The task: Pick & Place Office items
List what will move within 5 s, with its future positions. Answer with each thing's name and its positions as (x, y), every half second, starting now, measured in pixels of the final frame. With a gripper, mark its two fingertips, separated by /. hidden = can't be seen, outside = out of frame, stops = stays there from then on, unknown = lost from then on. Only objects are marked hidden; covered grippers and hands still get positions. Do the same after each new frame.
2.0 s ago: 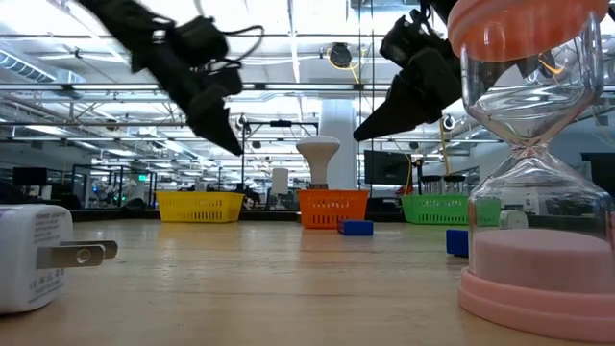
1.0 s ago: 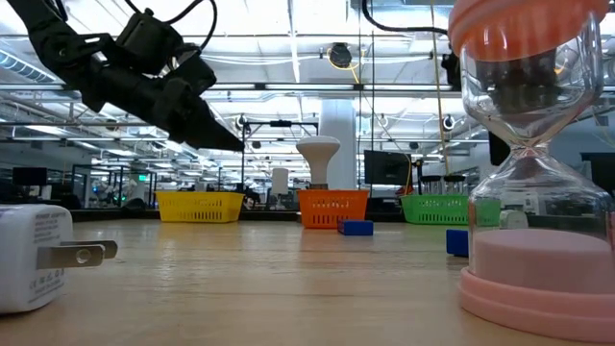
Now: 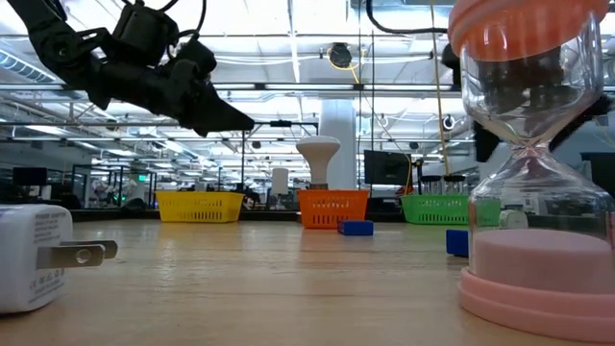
small pink container with white lid: hidden hidden hidden hidden hidden hidden hidden hidden hidden (336, 156) (277, 179)
robot's left gripper: (255, 125)/(255, 123) (256, 122)/(256, 121) (255, 123)/(255, 122) (253, 128)/(253, 127) (253, 129)/(252, 127) (253, 129)/(252, 127) (250, 134)/(250, 133) (249, 137)/(248, 136) (249, 137)/(248, 136) (248, 137)/(248, 136) (212, 145)/(210, 144)
robot's right gripper: (486, 160)/(525, 171) outside outside outside outside outside outside outside outside (444, 189)/(452, 195) (235, 179)/(244, 181)

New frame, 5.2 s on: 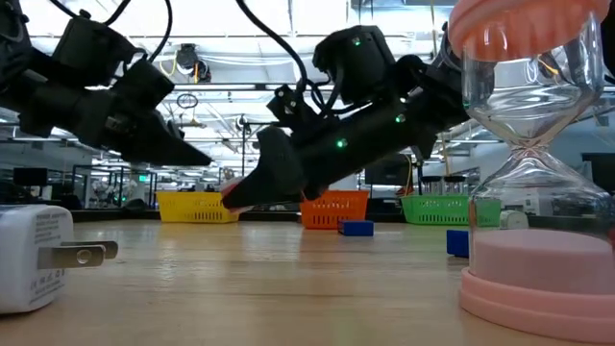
small pink container with white lid: (237, 195) (243, 207) (255, 209) (257, 217) (258, 221) (258, 221) (258, 221) (258, 221) (259, 221) (259, 205) hidden
robot's left gripper: (209, 161)/(207, 160) (232, 193)/(230, 193) (237, 192)/(235, 192) (235, 191)/(233, 191) (208, 166)/(206, 165) stops
robot's right gripper: (231, 200)/(240, 200) (238, 209)/(246, 208) (241, 207)/(254, 207) (244, 216)/(260, 215) (239, 142)/(255, 149) (272, 152)/(274, 153) (258, 164)/(276, 172) (253, 201)/(274, 204) (247, 209)/(264, 210) (252, 219)/(263, 220) (302, 142)/(314, 145)

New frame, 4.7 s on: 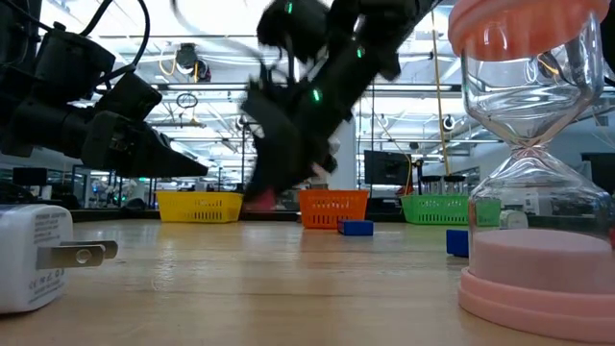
orange plastic basket: (332, 209) (332, 209) (334, 209) (343, 209) (345, 209) (345, 209) (342, 197) (324, 207) (312, 209) stops
robot's right gripper: (250, 196)/(261, 199) (318, 162)/(330, 164) (335, 199)/(347, 199) (339, 206)/(352, 206) (338, 205)/(352, 205) (338, 172)/(353, 174) (386, 195)/(386, 195) (371, 201)/(372, 201) (352, 198)/(353, 198) (350, 191)/(350, 191) (342, 177)/(342, 177)

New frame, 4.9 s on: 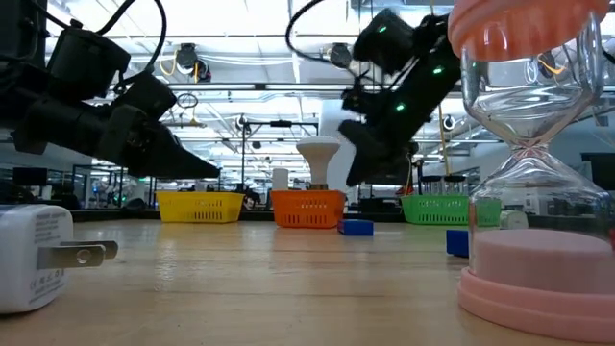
blue rectangular box: (356, 228) (356, 228) (356, 228) (356, 228) (357, 227) (364, 227) (374, 227) (379, 227) (381, 227) (377, 227) (351, 227)
robot's left gripper: (218, 172)/(217, 172) (208, 172)/(206, 171) (195, 167)/(192, 165) (195, 166)/(192, 165) (195, 167)/(192, 166) (195, 168)/(192, 167) (195, 168)/(192, 167) (195, 168)/(192, 167) (195, 168)/(192, 167) (197, 169)/(194, 168) (189, 152)/(188, 151)
robot's right gripper: (348, 181)/(348, 181) (353, 161)/(353, 161) (350, 139)/(356, 142) (345, 158)/(350, 161) (340, 189)/(352, 191) (337, 212)/(366, 213) (352, 214)/(379, 214) (358, 217)/(386, 216) (363, 211)/(391, 210) (367, 221)/(389, 220) (362, 231)/(382, 228)

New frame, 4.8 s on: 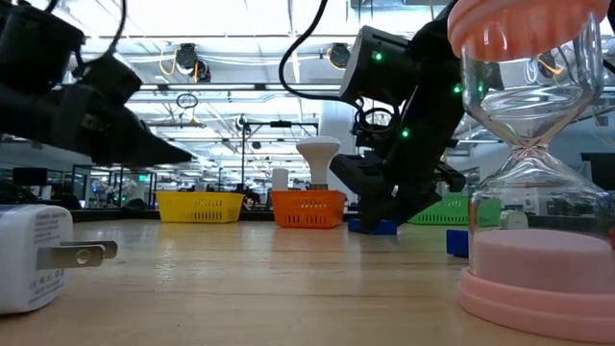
blue rectangular box: (373, 227) (319, 227) (264, 227) (221, 227) (221, 227) (221, 227) (220, 227) (217, 227) hidden hidden hidden
robot's left gripper: (191, 158)/(189, 157) (189, 156)/(189, 155) (188, 162)/(187, 161) (188, 161)/(187, 160) (201, 169)/(199, 168) (223, 182)/(217, 182) (231, 196)/(208, 201) (230, 227)/(215, 234) (218, 155)/(220, 155) (182, 166)/(192, 166) (184, 194)/(196, 194)
robot's right gripper: (367, 233)/(389, 230) (312, 198)/(328, 200) (227, 226)/(241, 225) (225, 212)/(249, 208) (301, 150)/(302, 150) (337, 130)/(337, 130) stops

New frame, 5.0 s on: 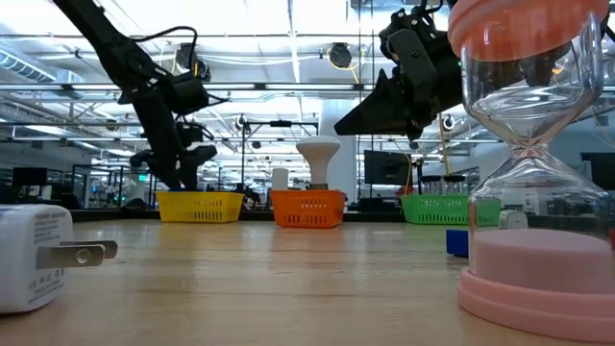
robot's left gripper: (184, 194)/(196, 194) (185, 201)/(198, 202) (180, 180)/(195, 181) (188, 160)/(188, 158) (150, 139)/(149, 138) (209, 131)/(208, 130) (110, 148)/(97, 146) (46, 192)/outside (9, 202)/outside outside (71, 201)/(47, 208)
robot's right gripper: (337, 128)/(337, 128) (337, 128)/(337, 128) (337, 128)/(337, 128) (337, 128)/(337, 128) (338, 128)/(338, 128) (330, 95)/(330, 95) (332, 95)/(332, 95) (335, 102)/(335, 102) stops

